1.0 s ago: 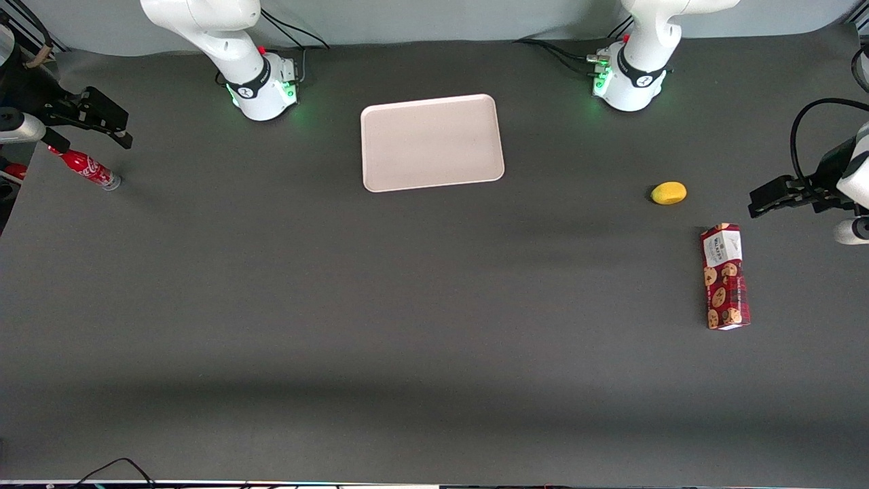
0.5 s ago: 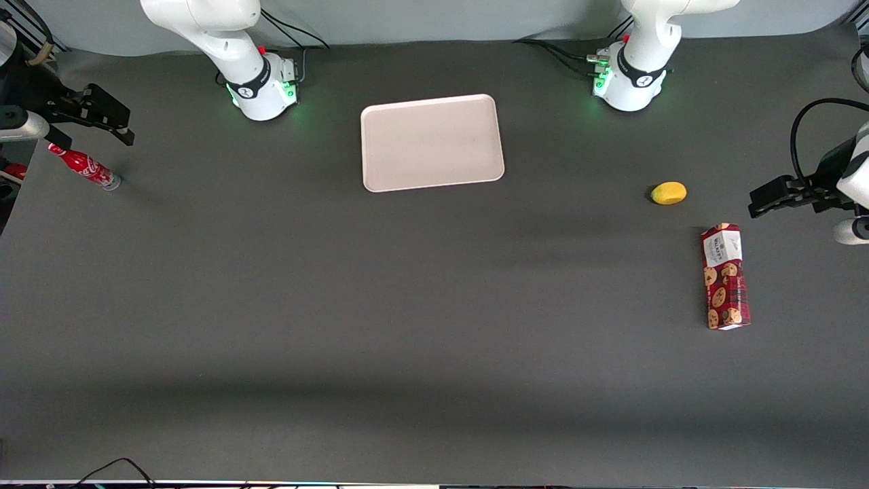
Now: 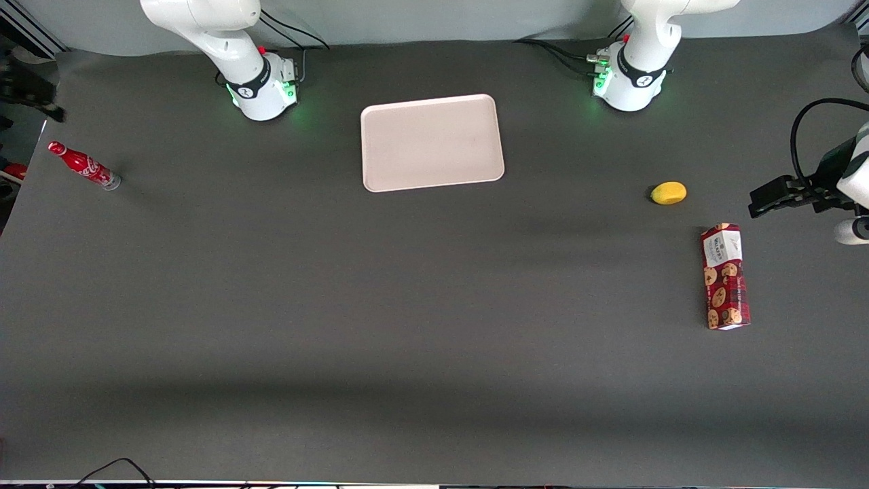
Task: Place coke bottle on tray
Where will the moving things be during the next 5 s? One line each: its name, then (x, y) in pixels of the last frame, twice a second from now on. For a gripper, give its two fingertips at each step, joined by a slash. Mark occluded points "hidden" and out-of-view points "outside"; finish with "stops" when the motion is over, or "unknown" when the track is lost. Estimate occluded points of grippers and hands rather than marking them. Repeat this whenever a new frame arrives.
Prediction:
red coke bottle: (87, 167) (87, 167) (87, 167) (87, 167) (87, 167) (85, 165) (83, 162) (69, 157) (63, 131) (150, 98) (294, 90)
gripper: (5, 124)/(65, 118) outside/(4, 117) (13, 134)/(53, 124) (23, 140)/(63, 130) (37, 149)/(74, 139) (50, 150)/(69, 145) (54, 150)/(67, 147) (23, 143)/(36, 137) outside/(6, 109) (113, 65)/(131, 60) (265, 65)/(282, 63)

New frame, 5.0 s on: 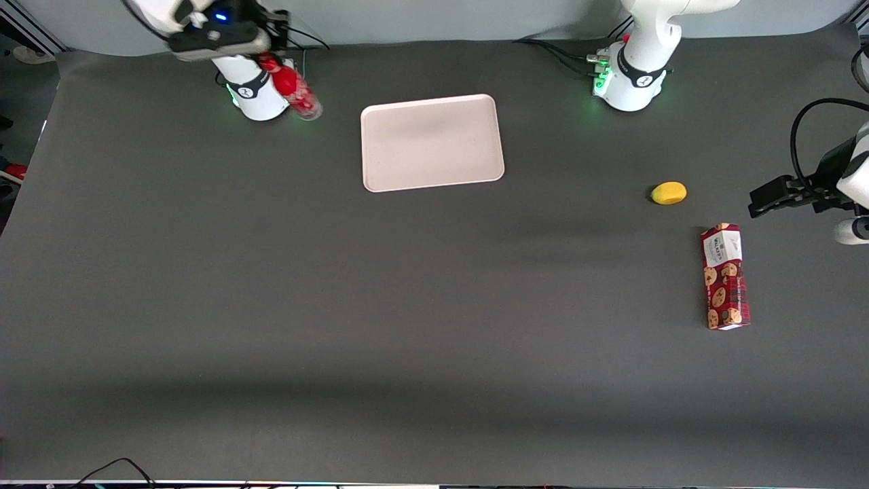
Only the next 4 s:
red coke bottle: (292, 90) (364, 115) (388, 136) (390, 142) stops
gripper: (262, 64)/(278, 62) (358, 94)/(372, 94) (377, 118)/(389, 118) (373, 125)/(387, 126) (366, 120)/(403, 121) (317, 95)/(365, 98) (167, 84)/(226, 84) (31, 121)/(90, 121) (29, 131)/(87, 130)

